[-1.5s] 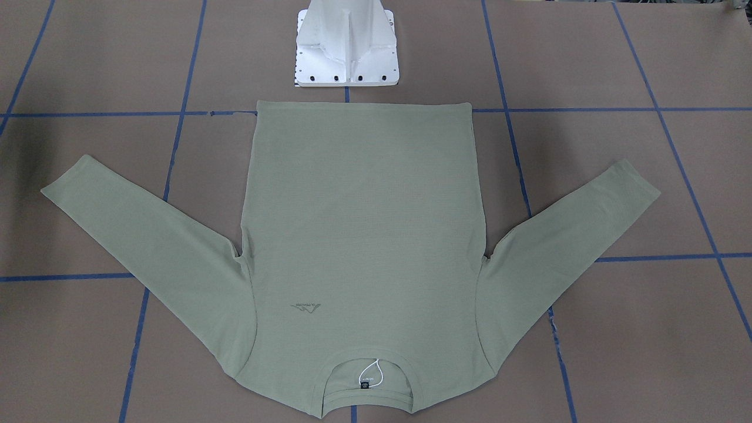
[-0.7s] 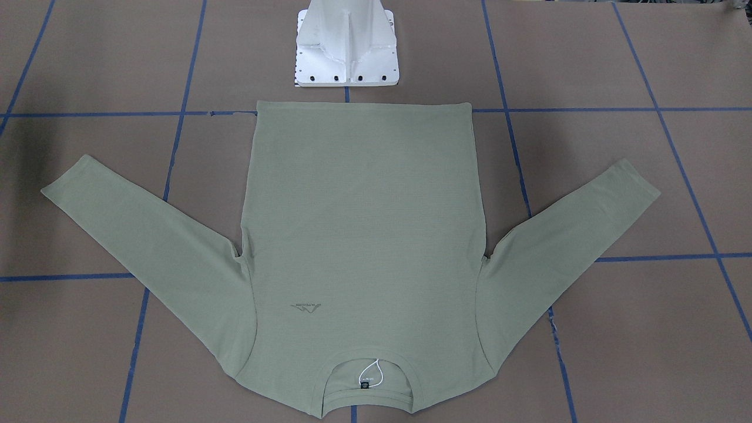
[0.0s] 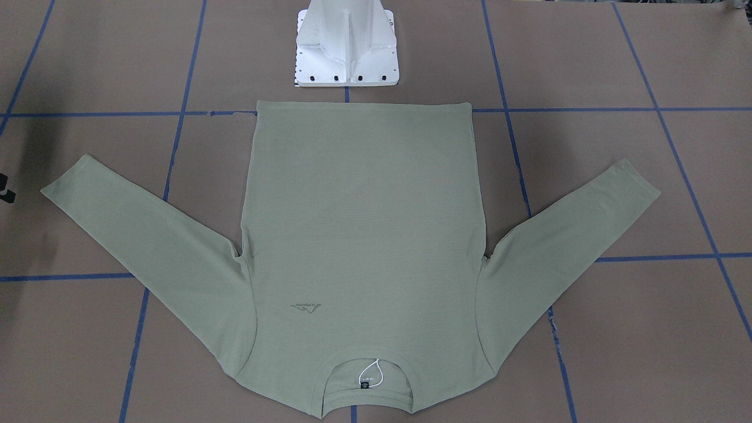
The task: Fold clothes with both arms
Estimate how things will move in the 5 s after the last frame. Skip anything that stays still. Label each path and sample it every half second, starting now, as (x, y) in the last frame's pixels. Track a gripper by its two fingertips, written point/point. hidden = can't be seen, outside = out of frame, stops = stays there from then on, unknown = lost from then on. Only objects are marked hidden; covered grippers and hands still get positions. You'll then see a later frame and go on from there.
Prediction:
green long-sleeve shirt: (362, 256) (362, 256) (362, 256) (362, 256) (363, 256) (363, 256) (369, 258) (377, 260) (384, 262) (388, 260) (391, 258)
robot's right gripper: (16, 200)/outside (53, 194)/(16, 199) (57, 195)/(28, 198) (61, 194)/(34, 197) (52, 196)/(50, 196) (64, 189)/(64, 189) (115, 201)/(114, 201) (215, 236)/(214, 236) (320, 241)/(319, 241) (431, 242)/(430, 242) (466, 225)/(465, 225)

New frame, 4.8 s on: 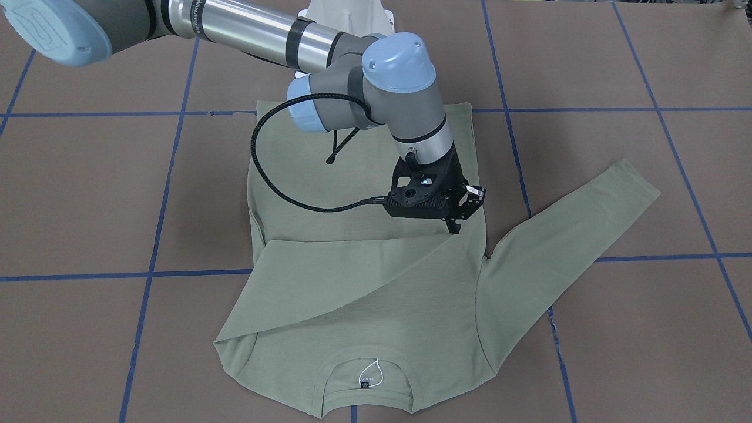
robot's left gripper: outside outside outside outside outside outside (743, 192)/(700, 184) (714, 191)/(676, 183) (694, 195)/(662, 188) (674, 194)/(646, 187) (665, 192)/(639, 186)
robot's right gripper: (457, 231)/(456, 231) (478, 221)/(477, 221) (487, 230)/(486, 230) (494, 232)/(493, 232) (512, 239)/(499, 238) (517, 245)/(477, 243) (393, 292)/(352, 284) (279, 314)/(244, 303) (246, 310)/(209, 302) (247, 303)/(210, 296) (248, 301)/(210, 294)

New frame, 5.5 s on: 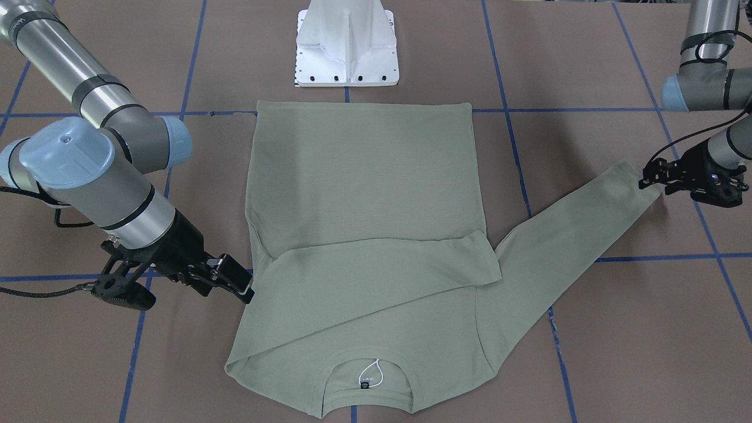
robot's left gripper: (663, 191)/(639, 186) (660, 192)/(639, 187) (649, 193)/(643, 191) (646, 194)/(644, 194) (654, 196)/(637, 191) (656, 195)/(639, 191) (660, 194)/(639, 188) (661, 193)/(639, 188) (652, 193)/(642, 191) (630, 188)/(629, 188) (558, 185)/(556, 185)
robot's right gripper: (250, 299)/(211, 293) (251, 296)/(213, 291) (250, 296)/(211, 290) (248, 294)/(210, 288) (249, 293)/(211, 287) (251, 290)/(213, 285) (254, 287)/(216, 282) (257, 285)/(218, 280) (257, 284)/(219, 280) (256, 283)/(217, 279) (204, 295)/(165, 290)

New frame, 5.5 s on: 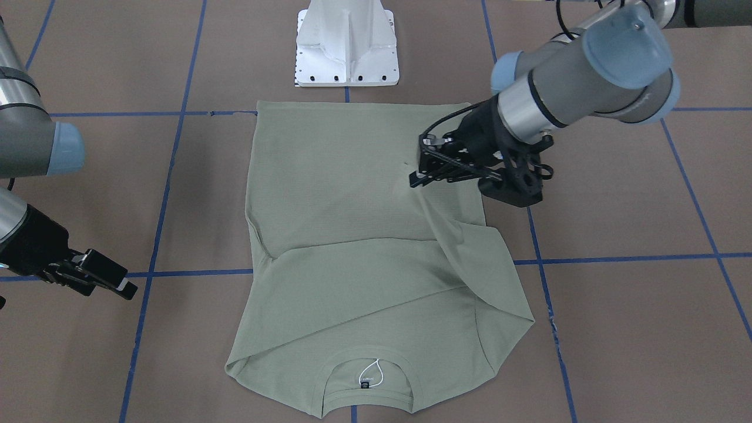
robot's left gripper: (414, 184)/(413, 184) (291, 209)/(289, 209) (268, 225)/(266, 224) (256, 244)/(253, 244) (272, 230)/(233, 223) (345, 210)/(313, 200) (405, 194)/(376, 182) (418, 188)/(390, 176) stops
robot's right gripper: (133, 295)/(95, 292) (104, 293)/(65, 291) (84, 295)/(45, 293) (83, 295)/(44, 293) (134, 279)/(94, 279) (224, 207)/(190, 206) (272, 137)/(243, 133) (282, 107)/(255, 101) (279, 107)/(253, 99) (276, 110)/(254, 103) (264, 110)/(262, 110)

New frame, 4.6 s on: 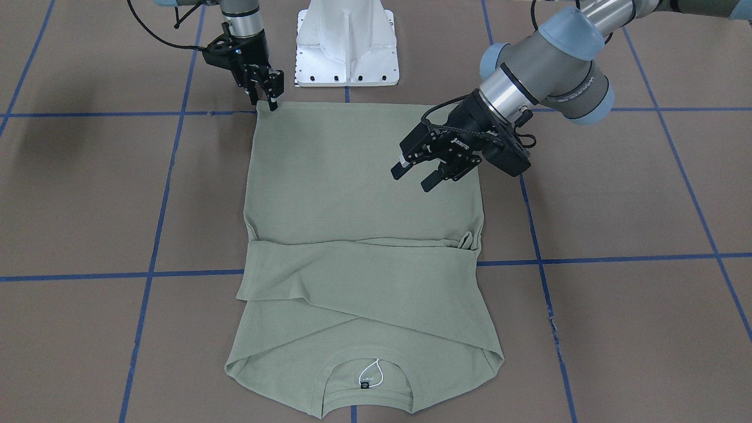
green long-sleeve shirt: (365, 260) (365, 260) (365, 260) (365, 260) (365, 260) (365, 260) (365, 260) (365, 260) (364, 256) (361, 245) (359, 231)
robot's left gripper: (422, 189)/(394, 177) (422, 189)/(395, 177) (427, 164)/(398, 161) (462, 125)/(436, 129) (478, 113)/(453, 120) (478, 110)/(456, 116) (475, 109)/(457, 114) (468, 109)/(459, 111) (452, 91)/(451, 92) (434, 50)/(433, 50) (443, 66)/(442, 67)
robot's right gripper: (275, 110)/(255, 104) (264, 110)/(262, 110) (268, 103)/(267, 102) (270, 98)/(269, 98) (270, 98)/(269, 97) (271, 98)/(269, 97) (271, 97)/(270, 97) (272, 97)/(271, 97) (270, 94)/(269, 93) (256, 75)/(254, 75) (247, 81)/(246, 81)

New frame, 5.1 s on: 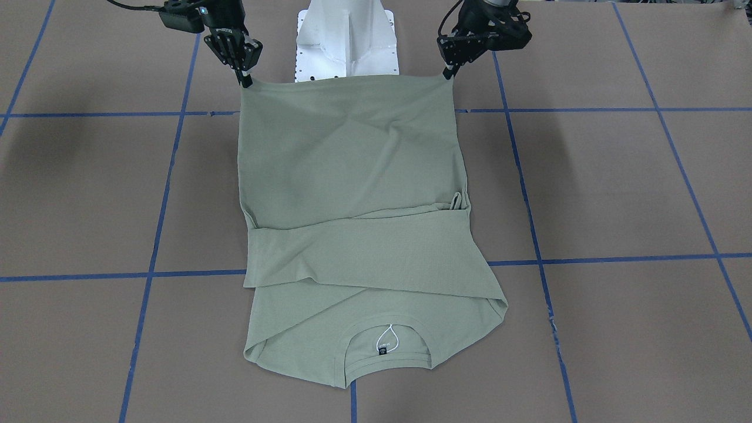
green long-sleeve shirt: (358, 228) (365, 262) (367, 271) (368, 278) stops
robot's left gripper: (448, 81)/(447, 81) (475, 157)/(474, 157) (504, 206)/(503, 207) (511, 249)/(510, 249) (517, 289)/(516, 289) (520, 295)/(519, 295) (525, 296)/(514, 298) (513, 288)/(493, 289) (497, 276)/(481, 276) (512, 270)/(476, 271) (516, 270)/(477, 270)
robot's right gripper: (248, 89)/(247, 89) (244, 155)/(242, 155) (217, 230)/(215, 229) (226, 294)/(224, 293) (233, 319)/(231, 318) (228, 326)/(226, 325) (239, 332)/(219, 323) (256, 305)/(216, 289) (255, 240)/(221, 226) (260, 221)/(233, 207) (247, 217)/(243, 215)

